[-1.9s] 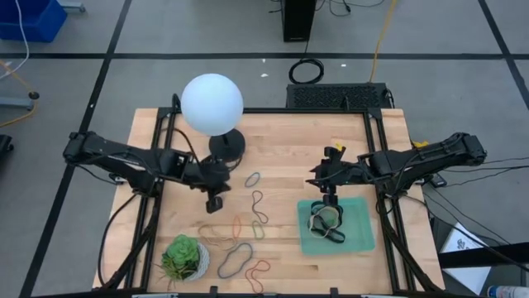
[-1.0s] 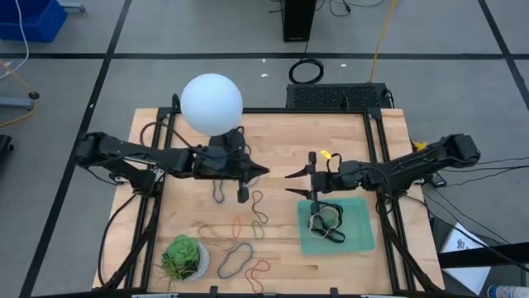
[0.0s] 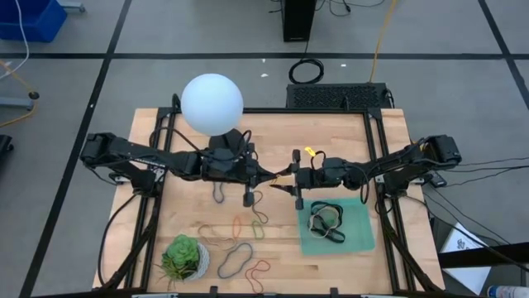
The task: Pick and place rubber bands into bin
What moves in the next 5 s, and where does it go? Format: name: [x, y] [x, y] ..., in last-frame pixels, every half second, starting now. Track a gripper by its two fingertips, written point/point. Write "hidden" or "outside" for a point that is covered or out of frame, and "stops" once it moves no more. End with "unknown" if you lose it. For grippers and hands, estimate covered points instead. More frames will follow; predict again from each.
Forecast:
yellow rubber band: [274, 180] [275, 181] [276, 182] [277, 184] hidden hidden hidden hidden hidden [329, 222] [330, 222]
robot's left gripper: [277, 176]/[277, 176] [277, 175]/[277, 177] [277, 176]/[277, 176] [275, 170]/[275, 184] [252, 176]/[253, 191] [244, 177]/[246, 192] stops
robot's right gripper: [269, 184]/[269, 176] [269, 182]/[269, 180] [270, 181]/[270, 181] [272, 180]/[272, 180] [299, 172]/[299, 172] [335, 198]/[335, 198] [337, 220]/[337, 220] [338, 221]/[338, 220] [337, 224]/[340, 216] [337, 217]/[341, 207] [319, 199]/[319, 185]

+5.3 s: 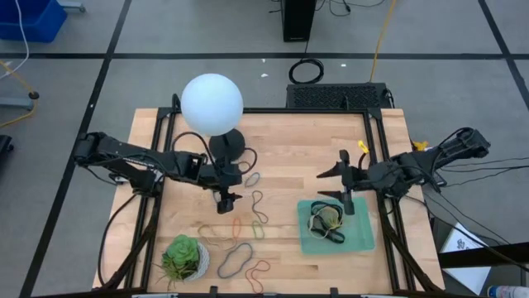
wide blue rubber band: [218, 190] hidden hidden hidden hidden hidden hidden hidden [259, 213] [279, 183] [288, 179]
robot's left gripper: [240, 181]/[241, 196] [220, 184]/[226, 197] [216, 192]/[223, 204] [220, 197]/[224, 204] [220, 199]/[223, 203] [220, 199]/[223, 203] [221, 201]/[222, 202] [228, 214]/[228, 214] [255, 216]/[255, 216] [283, 186]/[283, 186] [293, 182]/[293, 182]
robot's right gripper: [317, 192]/[317, 178] [314, 182]/[314, 169] [313, 182]/[314, 168] [313, 182]/[314, 168] [314, 186]/[314, 172] [314, 186]/[314, 172] [314, 186]/[314, 172] [314, 186]/[314, 172] [314, 186]/[314, 172] [307, 189]/[307, 175] [296, 188]/[298, 174]

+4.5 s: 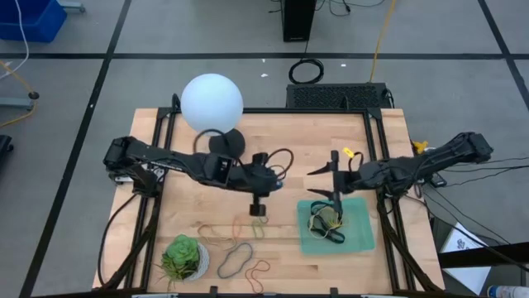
wide blue rubber band: [279, 183] [287, 179] [291, 178] [291, 181] [291, 182] [292, 180] [292, 180] [293, 187] [293, 188] [293, 189] [303, 195]
robot's left gripper: [281, 187]/[281, 187] [293, 182]/[293, 182] [292, 183]/[292, 184] [293, 185]/[293, 186] [294, 186]/[294, 187] [295, 185]/[295, 187] [294, 185]/[294, 186] [293, 180]/[293, 189] [268, 163]/[268, 176] [237, 176]/[236, 188] [223, 180]/[222, 191]
robot's right gripper: [308, 188]/[307, 175] [297, 189]/[298, 175] [291, 181]/[293, 168] [292, 183]/[292, 176] [292, 180]/[292, 176] [293, 180]/[293, 179] [293, 179]/[293, 179] [292, 179]/[292, 179] [294, 178]/[294, 178] [294, 179]/[294, 179] [297, 181]/[297, 181]

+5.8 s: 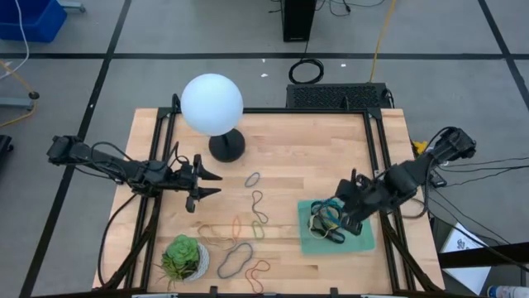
wide blue rubber band: [330, 209] [334, 218] [337, 223] [337, 222] [339, 222] stops
robot's left gripper: [223, 179]/[222, 190] [223, 179]/[222, 190] [223, 179]/[222, 190] [223, 179]/[222, 190] [223, 180]/[222, 191] [225, 189]/[222, 200] [242, 203]/[239, 215] [239, 218]/[241, 230] [224, 230]/[228, 240] [223, 232]/[226, 241] [224, 235]/[226, 240]
robot's right gripper: [342, 211]/[342, 211] [340, 222]/[340, 222] [343, 224]/[343, 224] [340, 226]/[344, 218] [327, 213]/[328, 203] [319, 206]/[319, 195] [315, 196]/[316, 185] stops

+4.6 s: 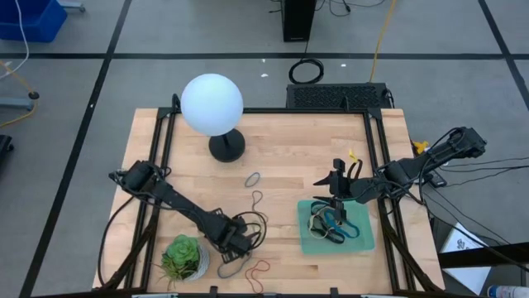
wide tan rubber band: [217, 238] [217, 238] [218, 235] hidden [259, 186] [265, 188] [266, 189] [266, 190] [266, 192] [286, 184] [308, 182]
robot's left gripper: [223, 233]/[226, 242] [224, 236]/[225, 239] [225, 237]/[225, 238] [237, 205]/[237, 206] [260, 180]/[260, 180] [268, 180]/[268, 181] [268, 180]/[268, 181] [268, 180]/[268, 181] [268, 180]/[268, 181] [261, 177]/[260, 189] [235, 183]/[236, 195]
robot's right gripper: [313, 197]/[313, 185] [313, 197]/[313, 185] [313, 196]/[314, 185] [313, 197]/[313, 185] [308, 196]/[307, 184] [282, 193]/[283, 181] [266, 203]/[264, 191] [264, 202]/[263, 197] [264, 200]/[264, 200] [271, 200]/[271, 200] [308, 186]/[308, 186]

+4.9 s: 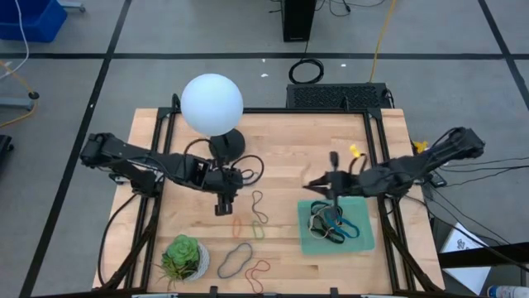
wide tan rubber band: [305, 176] [318, 206] hidden hidden hidden hidden [329, 226] stops
robot's left gripper: [237, 182]/[238, 194] [235, 182]/[237, 194] [239, 180]/[240, 192] [239, 181]/[240, 193] [239, 181]/[240, 193] [241, 181]/[242, 193] [250, 172]/[253, 183] [255, 174]/[258, 184] [252, 175]/[258, 184] [253, 177]/[258, 185] [255, 181]/[258, 186]
robot's right gripper: [302, 186]/[302, 186] [327, 202]/[327, 202] [333, 224]/[333, 224] [333, 224]/[333, 224] [333, 226]/[335, 222] [329, 215]/[333, 206] [325, 194]/[328, 185] [324, 189]/[327, 180] stops

